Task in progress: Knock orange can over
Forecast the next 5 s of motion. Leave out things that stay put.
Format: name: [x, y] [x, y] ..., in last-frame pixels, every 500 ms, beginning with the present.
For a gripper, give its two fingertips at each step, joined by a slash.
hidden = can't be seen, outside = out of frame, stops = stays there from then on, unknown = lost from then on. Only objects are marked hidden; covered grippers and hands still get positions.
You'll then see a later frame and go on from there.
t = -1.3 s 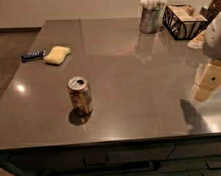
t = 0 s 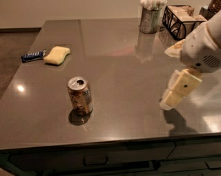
orange soda can: [80, 96] [80, 96] [80, 96] [80, 96] [80, 96] [80, 96] [82, 94] [85, 90] [96, 82] [107, 80] [116, 81]
robot gripper: [165, 107]/[166, 52] [136, 112]/[141, 59] [112, 119]/[118, 68] [93, 120]/[103, 71] [77, 118]/[90, 71] [69, 112]/[83, 72] [70, 105]/[80, 74] [74, 96]/[79, 77] [85, 87]/[87, 71] [97, 85]/[99, 71] [107, 89]/[108, 74]

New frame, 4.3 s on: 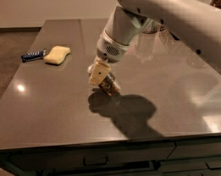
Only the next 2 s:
orange soda can: [105, 80] [113, 81] [117, 81] [113, 83] [100, 91]
robot gripper: [94, 84]/[96, 70] [104, 88]/[105, 73] [108, 90]/[108, 75] [109, 94]/[109, 71] [109, 101]/[108, 59]

